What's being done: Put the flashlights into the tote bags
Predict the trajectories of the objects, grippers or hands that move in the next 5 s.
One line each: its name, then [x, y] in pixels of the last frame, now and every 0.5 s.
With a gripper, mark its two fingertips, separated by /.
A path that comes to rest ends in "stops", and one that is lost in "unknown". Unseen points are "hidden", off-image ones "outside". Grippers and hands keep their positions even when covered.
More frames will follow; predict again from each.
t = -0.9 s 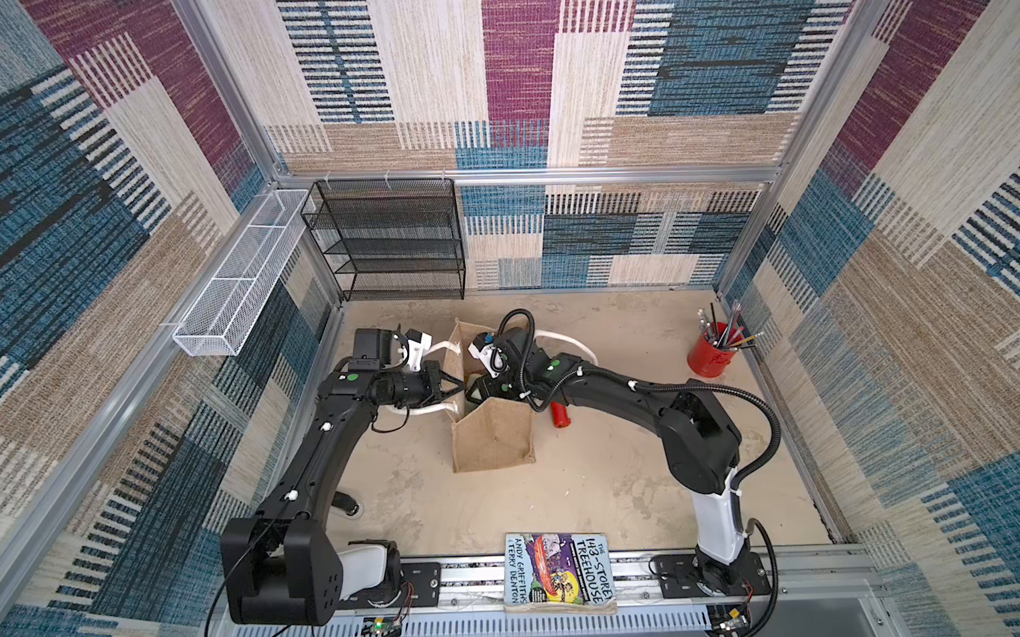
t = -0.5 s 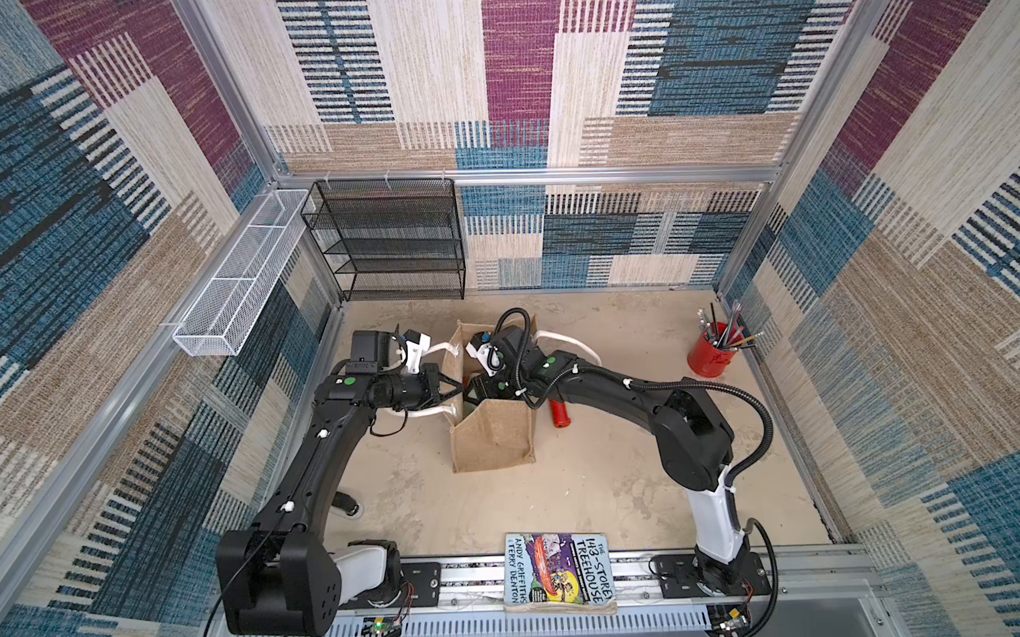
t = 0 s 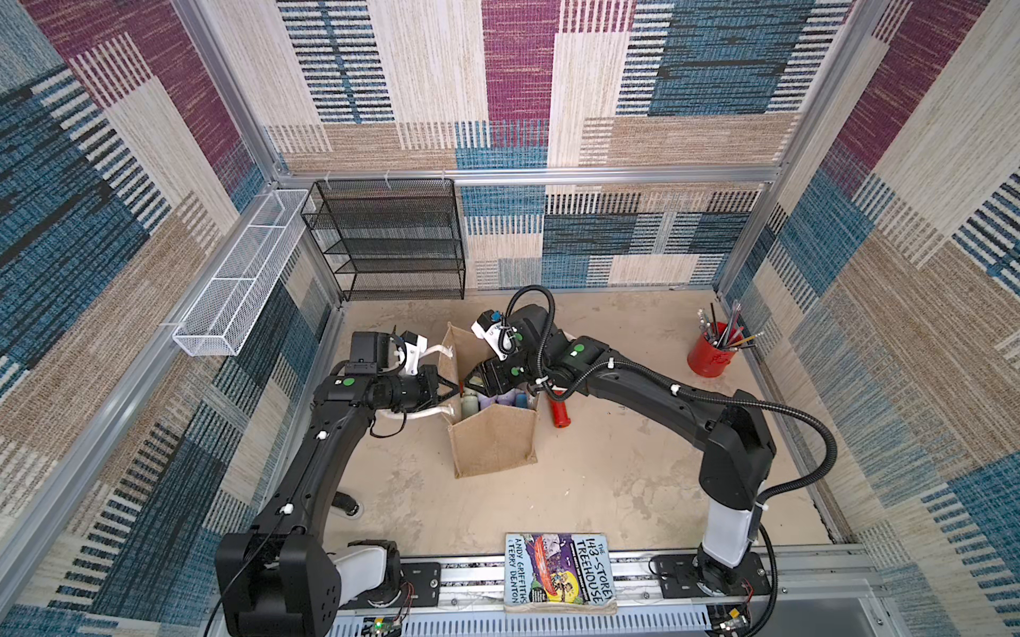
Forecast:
red flashlight: [558, 403] [558, 403] [558, 403] [558, 403] hidden hidden hidden hidden [588, 333] [495, 347] [467, 383]
robot's right gripper: [464, 382]/[482, 373] [539, 341]/[564, 333] [596, 383]/[623, 384] [574, 413]/[598, 415] [551, 413]/[576, 411] [546, 414]/[568, 409] [556, 416]/[570, 413] [595, 399]/[610, 399] [581, 331]/[595, 330] [472, 358]/[485, 352] [466, 402]/[477, 395]

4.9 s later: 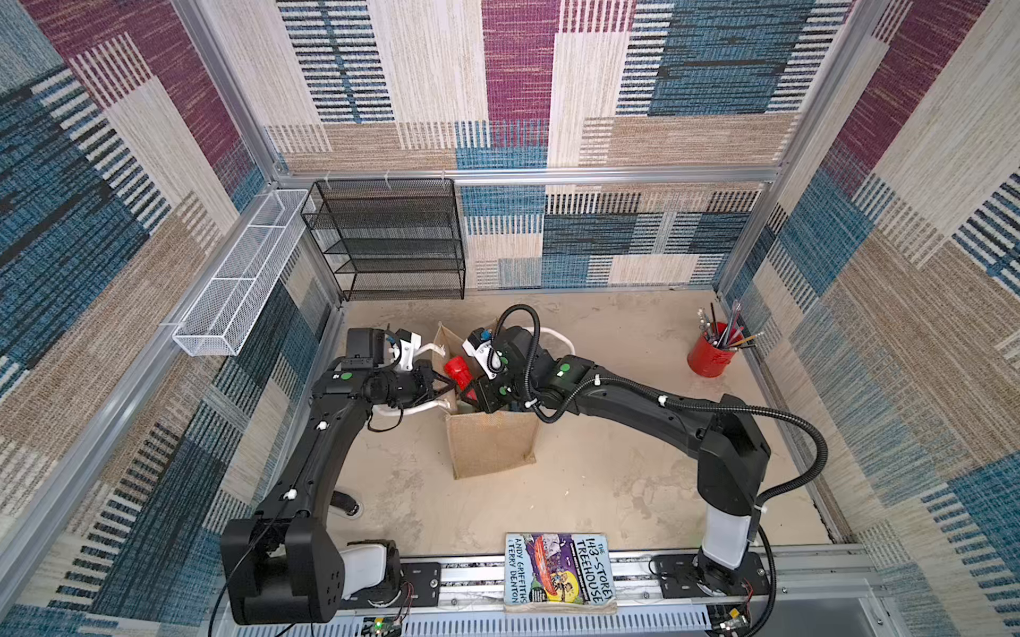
red flashlight: [465, 381] [475, 393] [491, 383] [503, 379] stops
robot's left gripper: [452, 384]/[453, 384] [455, 380]/[455, 379] [468, 371]/[469, 371] [466, 359]/[473, 354] [430, 335]/[445, 330] [316, 421]/[345, 402] [337, 445]/[363, 430] [369, 413]/[393, 406] [385, 386]/[408, 383] [390, 386]/[414, 384] [382, 381]/[421, 378]
robot's right gripper: [461, 397]/[473, 390] [474, 410]/[486, 404] [494, 395]/[512, 390] [490, 365]/[516, 356] [560, 319]/[593, 312] [654, 346]/[690, 356] [667, 374]/[703, 388] [669, 370]/[706, 381] [657, 363]/[693, 365] [653, 376]/[691, 374] [651, 372]/[689, 369]

